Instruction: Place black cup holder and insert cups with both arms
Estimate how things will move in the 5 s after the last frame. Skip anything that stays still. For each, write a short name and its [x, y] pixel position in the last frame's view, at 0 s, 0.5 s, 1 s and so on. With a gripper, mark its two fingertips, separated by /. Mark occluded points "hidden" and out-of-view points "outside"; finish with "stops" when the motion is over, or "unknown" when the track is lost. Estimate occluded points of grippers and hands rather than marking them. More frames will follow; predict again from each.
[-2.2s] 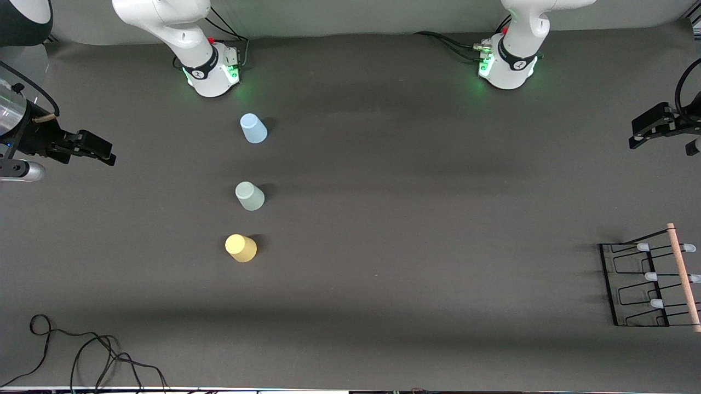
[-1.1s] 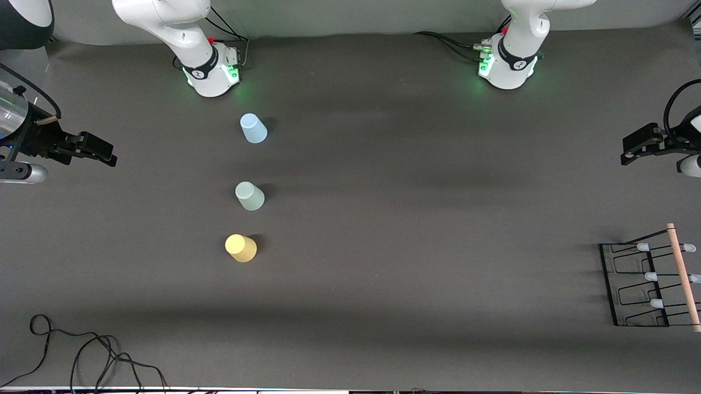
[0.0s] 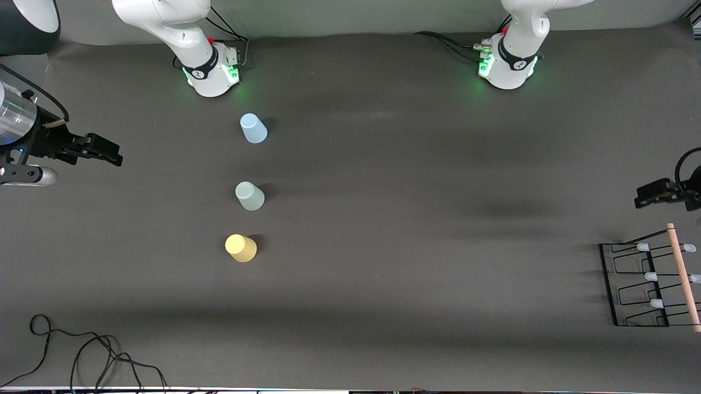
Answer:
black wire cup holder with wooden handle: [654, 280] [654, 280] [654, 280] [654, 280] [654, 281] [655, 281] [654, 281] [650, 278] [623, 279] [563, 269] [492, 250]
robot's left gripper: [639, 204]/[686, 206] [648, 223]/[693, 225] [666, 227]/outside [669, 248]/outside [670, 262]/[700, 265] [679, 269]/[686, 269] [679, 269]/[686, 270] [677, 261]/[684, 262] [648, 269]/[655, 270] [579, 258]/[585, 258] [495, 233]/[501, 233]

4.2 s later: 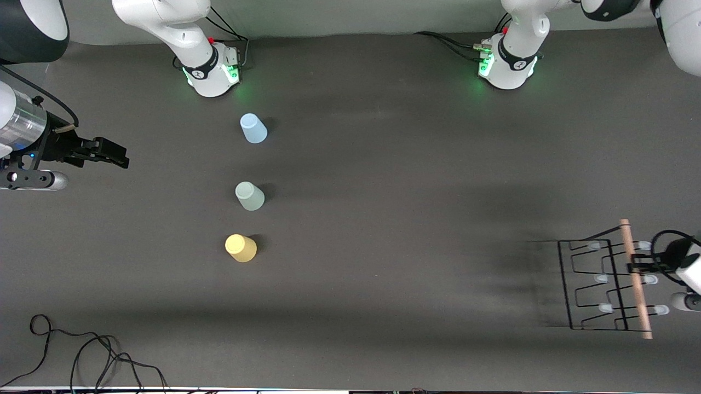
black wire cup holder with wooden handle: [609, 281] [538, 262] [467, 244] [408, 226] [385, 214] [387, 210] [384, 205] stops
robot's left gripper: [631, 268]/[637, 269] [549, 250]/[555, 250] [467, 226]/[473, 225] [400, 206]/[406, 205] [383, 196]/[389, 196] [384, 192]/[389, 192] [381, 186]/[387, 186] [381, 184]/[386, 184] [373, 182]/[394, 183] [382, 191]/[418, 190] [476, 205]/[516, 203]
robot's right gripper: [85, 163]/[126, 164] [84, 163]/[125, 164] [84, 163]/[125, 164] [84, 163]/[125, 164] [84, 163]/[125, 164] [84, 161]/[125, 163] [87, 158]/[128, 160] [122, 158]/[162, 161] [126, 160]/[165, 164] [157, 168]/[193, 174] [186, 178]/[217, 184]

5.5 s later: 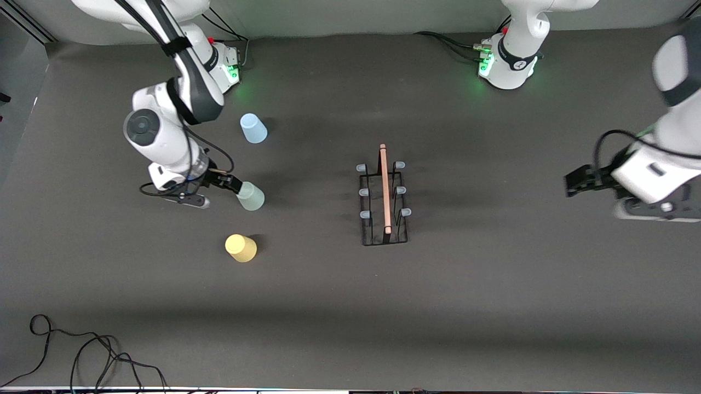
pale green cup: [250, 196] [250, 196] [250, 196] [268, 193] [288, 189] [319, 185] [347, 175] [357, 169] [361, 171] stops
robot's left gripper: [571, 192]/[616, 194] [604, 191]/[650, 191] [609, 186]/[655, 187] [620, 178]/[668, 179] [613, 176]/[662, 178] stops
robot's right gripper: [209, 185]/[237, 191] [225, 192]/[251, 198] [230, 191]/[254, 198] [239, 195]/[257, 199] [255, 189]/[274, 196] [309, 178]/[328, 188] [337, 168]/[355, 179] [349, 158]/[368, 168] [346, 158]/[372, 172] [331, 163]/[359, 179] [252, 209]/[283, 223]

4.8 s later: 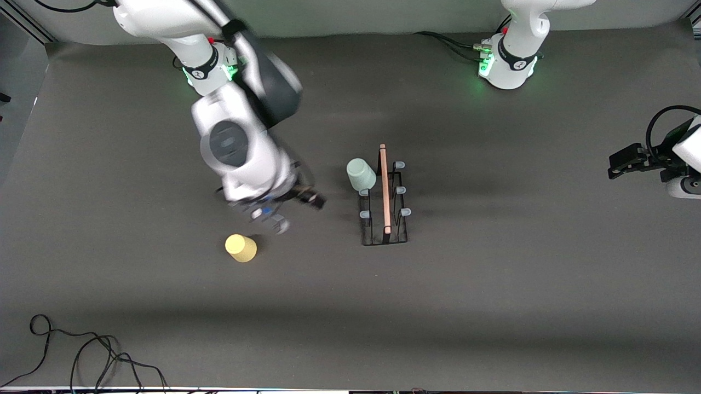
yellow cup: [241, 247] [241, 247] [241, 247] [243, 246] [243, 247] [240, 247] [253, 241] [279, 232] [306, 227] [334, 224] [358, 221]
robot's right gripper: [288, 187]/[318, 202] [222, 235]/[251, 247] [226, 250]/[253, 260] [226, 248]/[253, 256] [220, 240]/[247, 247] [222, 240]/[248, 247] [224, 241]/[244, 246] [255, 229]/[275, 239] [320, 199]/[340, 210] [338, 204]/[356, 217] [347, 212]/[365, 225]

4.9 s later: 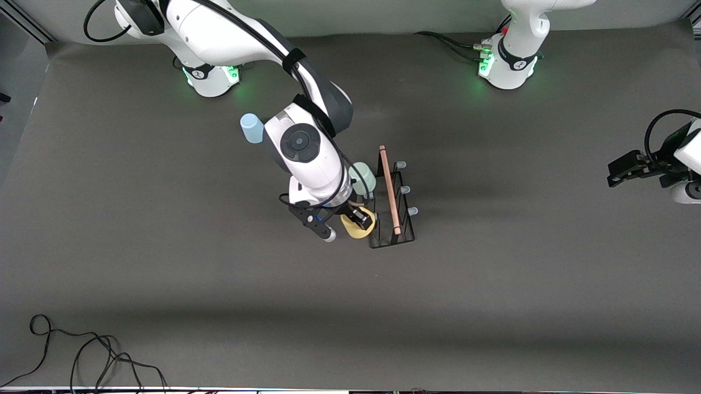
yellow cup: [357, 221] [361, 221] [365, 220] [370, 220] stops
robot's right gripper: [346, 213]/[363, 226] [351, 213]/[368, 226] [353, 213]/[370, 226] [356, 212]/[373, 225] [354, 211]/[375, 226] [330, 217]/[352, 234] [208, 207]/[237, 220] [101, 177]/[134, 184] [69, 172]/[106, 176] [67, 180]/[104, 182] [50, 155]/[87, 158]

